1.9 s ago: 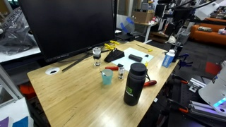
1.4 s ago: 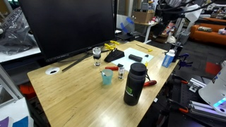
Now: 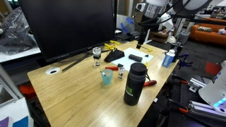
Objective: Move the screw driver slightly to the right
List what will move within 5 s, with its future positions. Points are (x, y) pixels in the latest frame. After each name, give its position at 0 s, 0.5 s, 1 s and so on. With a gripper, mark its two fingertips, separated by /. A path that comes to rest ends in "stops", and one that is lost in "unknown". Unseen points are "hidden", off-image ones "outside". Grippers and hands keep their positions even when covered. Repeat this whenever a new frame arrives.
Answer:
red-handled screwdriver: (114, 68) (114, 68) (114, 68) (114, 68) (114, 68) (114, 68) (114, 68) (114, 68) (114, 68) (113, 66) (113, 60)
gripper: (139, 40)/(138, 47) (125, 46)/(126, 52) (119, 50)/(120, 56) (119, 50)/(120, 56) (119, 57)/(119, 63) (113, 62)/(114, 69) (112, 65)/(113, 71) (112, 66)/(112, 71) (112, 68)/(112, 70) (111, 66)/(111, 68) (110, 59)/(110, 61)

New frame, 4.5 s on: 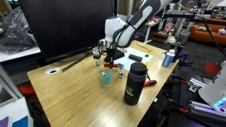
red-handled screwdriver: (113, 66) (113, 60) (119, 57) (126, 58) (132, 60) (136, 64) (138, 67) stops
gripper: (111, 66)/(111, 68) (110, 58)/(110, 61) (117, 57)/(117, 59) (125, 58)/(124, 59) (133, 60)/(131, 61) (139, 64)/(137, 65) (139, 66)/(136, 66) (139, 63)/(132, 65) (136, 59)/(128, 61) (134, 55)/(126, 58) (135, 55)/(127, 57)

